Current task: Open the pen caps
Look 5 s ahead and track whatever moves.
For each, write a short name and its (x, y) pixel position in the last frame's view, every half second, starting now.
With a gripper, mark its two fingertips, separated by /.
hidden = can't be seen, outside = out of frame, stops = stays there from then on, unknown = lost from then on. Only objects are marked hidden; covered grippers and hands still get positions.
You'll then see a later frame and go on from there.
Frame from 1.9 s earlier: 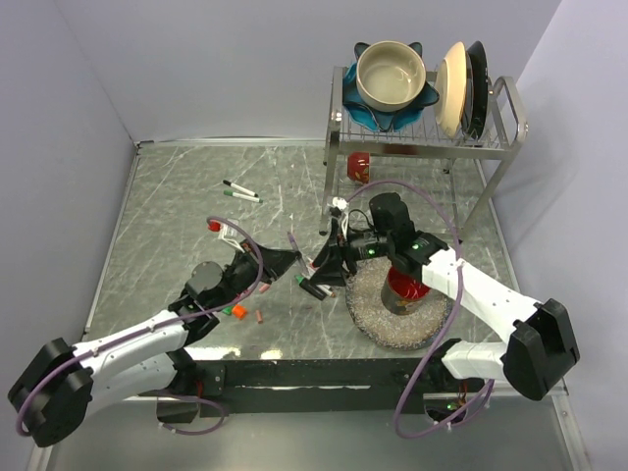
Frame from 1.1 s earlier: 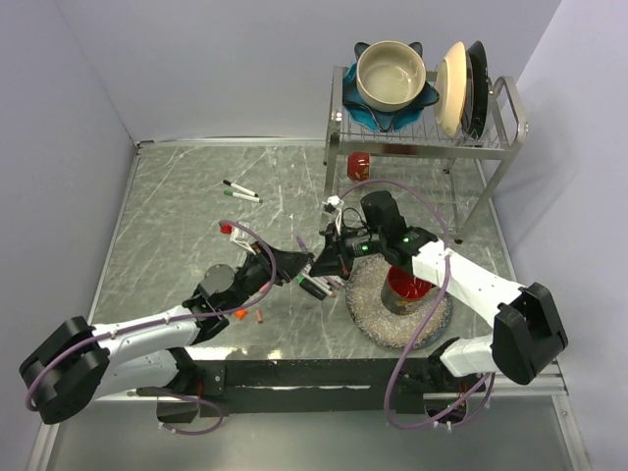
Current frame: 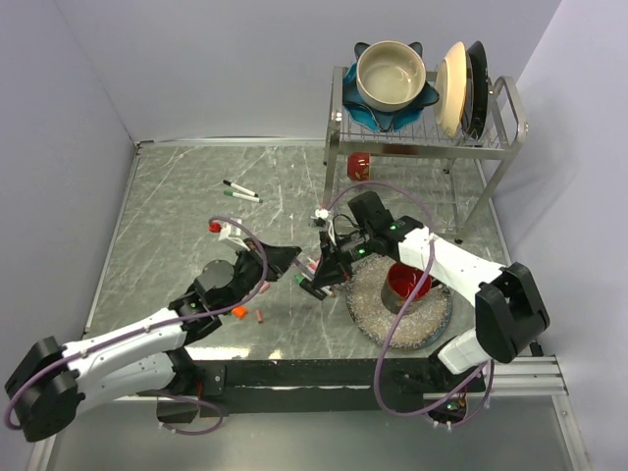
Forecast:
purple pen: (313, 272) (317, 269) (320, 266) (326, 268) stops
dark grey pen cap: (294, 258) hidden hidden hidden hidden hidden hidden (219, 287) stops
robot's left gripper: (296, 246)/(297, 246) (233, 224)/(234, 223) (229, 262)/(230, 261) (226, 271)/(227, 270) (225, 279)/(226, 278) (222, 288)/(223, 287) (219, 290)/(225, 284) (212, 247)/(233, 228) (223, 203)/(236, 191) (223, 207)/(236, 196) (222, 208)/(235, 197)
robot's right gripper: (312, 285)/(312, 284) (307, 289)/(307, 288) (321, 271)/(322, 270) (333, 278)/(334, 276) (334, 277)/(335, 276) (335, 280)/(337, 277) (334, 279)/(338, 274) (333, 272)/(336, 266) stops

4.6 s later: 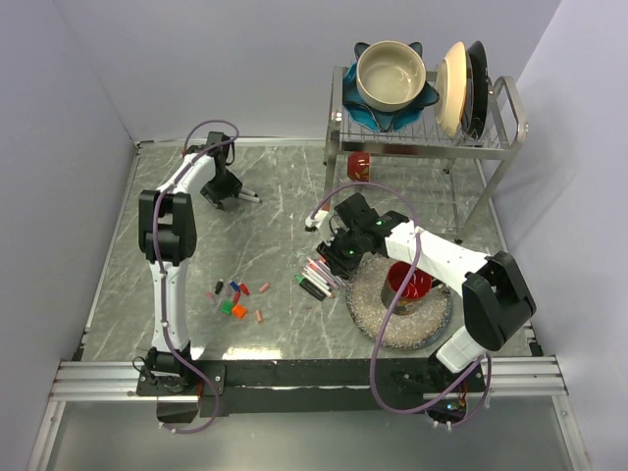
white pen with green tip: (244, 197) (244, 197) (244, 197) (244, 197) (244, 198) (234, 213) (240, 235) (261, 258) (292, 274) (301, 277) (304, 281)
small green pen cap: hidden hidden (229, 193) (229, 193) (227, 195) (221, 205) (231, 223) (255, 242) (286, 254) (294, 256) (293, 263)
robot's left gripper: (222, 209)/(235, 198) (222, 208)/(235, 196) (223, 206)/(236, 193) (224, 204)/(237, 191) (221, 204)/(234, 193) (219, 211)/(225, 206) (227, 221)/(228, 220) (250, 233)/(251, 232) (285, 253)/(286, 253) (293, 255)/(294, 255) (293, 256)/(298, 252)
robot's right gripper: (333, 273)/(337, 266) (333, 275)/(337, 268) (334, 275)/(337, 269) (334, 276)/(337, 270) (333, 275)/(337, 269) (333, 274)/(336, 267) (330, 272)/(333, 267) (321, 278)/(323, 271) (304, 286)/(308, 277) (298, 282)/(305, 276) (301, 284)/(302, 283)

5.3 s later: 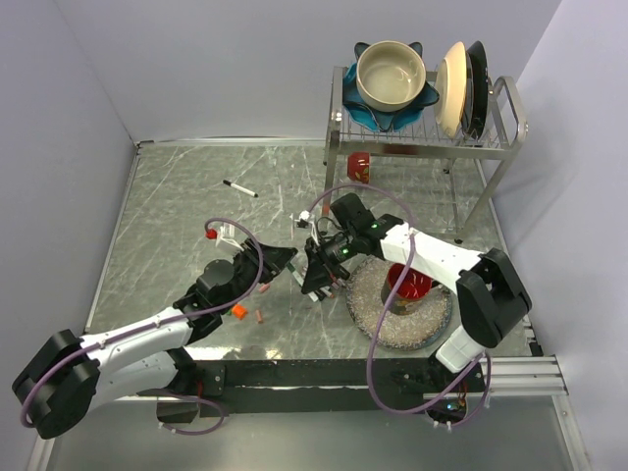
white pen with green tip: (304, 284) (309, 285) (310, 284) (309, 281) (314, 279) stops
small green pen cap: (290, 267) (297, 270) (297, 269) hidden hidden hidden hidden hidden (231, 296) stops
robot's left gripper: (290, 252)/(295, 249) (298, 258)/(303, 256) (300, 258)/(302, 258) (241, 224)/(243, 223) (228, 253)/(230, 251) (229, 277)/(231, 275) (227, 287)/(229, 285) (224, 293)/(229, 288) (215, 285)/(238, 268) (217, 213)/(240, 193) (230, 200)/(248, 189)
robot's right gripper: (302, 290)/(302, 289) (307, 290)/(307, 289) (307, 289)/(307, 288) (301, 285)/(301, 284) (317, 275)/(318, 274) (327, 280)/(328, 278) (326, 281)/(329, 277) (325, 279)/(330, 274) (324, 278)/(328, 272) stops

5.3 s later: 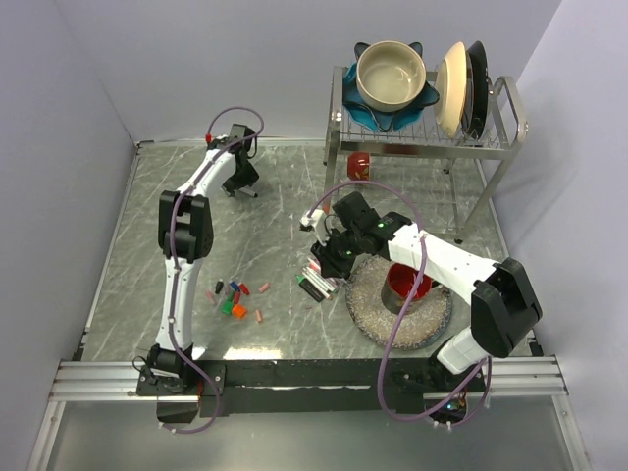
white pen with black tip: (241, 188) (233, 195) (247, 222) (265, 251) (263, 261) (262, 263) (264, 264) (266, 264) (267, 266) (281, 269) (299, 271)
small black pen cap: hidden hidden hidden (263, 234) (258, 240) (254, 240) (257, 242) (258, 242) (256, 244) (268, 250) (283, 256)
robot's left gripper: (234, 196)/(249, 187) (234, 198)/(236, 197) (232, 221)/(232, 221) (267, 257)/(267, 257) (265, 267)/(265, 267) (263, 268)/(264, 268) (266, 269)/(266, 269) (268, 270)/(268, 270) (269, 269)/(270, 269) (256, 259)/(262, 263) (283, 259)/(291, 260)
robot's right gripper: (322, 276)/(325, 270) (323, 276)/(325, 270) (320, 277)/(322, 272) (312, 278)/(313, 270) (278, 264)/(282, 255) (254, 267)/(261, 259) (256, 257)/(265, 251) (254, 260)/(261, 255) (257, 258)/(257, 258) (289, 270)/(289, 269) (291, 274)/(291, 273)

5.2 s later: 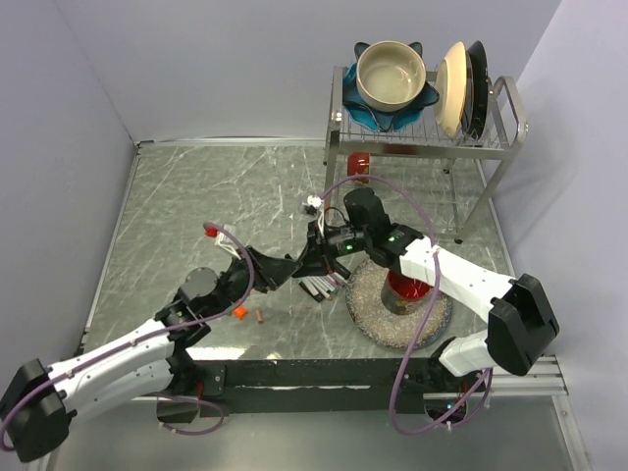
white pen with black tip: (305, 272) (310, 270) (311, 271) (311, 271) (308, 273) (305, 269) (311, 259) (318, 262) (319, 263) (322, 265) (325, 272)
small black pen cap: (289, 258) (293, 253) (296, 255) hidden hidden hidden hidden (218, 296) stops
robot's left gripper: (293, 261)/(301, 261) (290, 253)/(298, 252) (292, 253)/(300, 251) (303, 249)/(303, 249) (290, 245)/(291, 245) (250, 218)/(250, 218) (203, 234)/(204, 233) (216, 292)/(216, 291) (214, 300)/(218, 294) (211, 295)/(219, 285) (215, 285)/(232, 267)
robot's right gripper: (291, 272)/(291, 271) (295, 268)/(295, 267) (295, 270)/(296, 269) (297, 269)/(297, 268) (295, 274)/(297, 266) (291, 272)/(291, 271) (306, 265)/(307, 264) (318, 268)/(319, 266) (319, 268)/(321, 266) (325, 266)/(326, 265) (326, 274)/(332, 267)

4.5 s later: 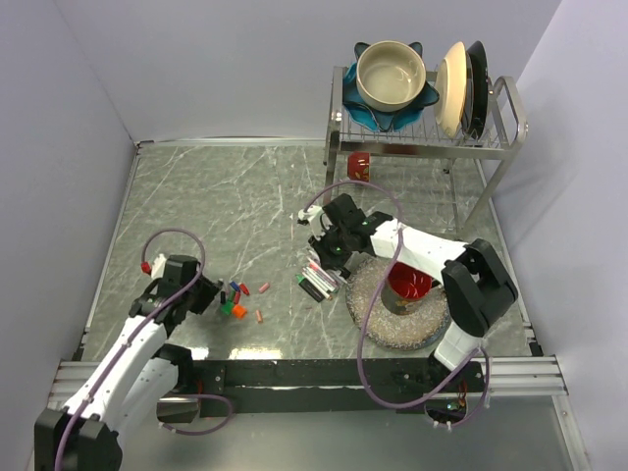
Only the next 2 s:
robot's left gripper: (212, 297)/(218, 287) (215, 286)/(231, 267) (212, 268)/(232, 254) (193, 248)/(218, 243) (171, 237)/(200, 236)
robot's right gripper: (325, 266)/(326, 265) (326, 275)/(332, 267) (327, 269)/(331, 258) (368, 251)/(387, 218) (405, 225)/(441, 206)

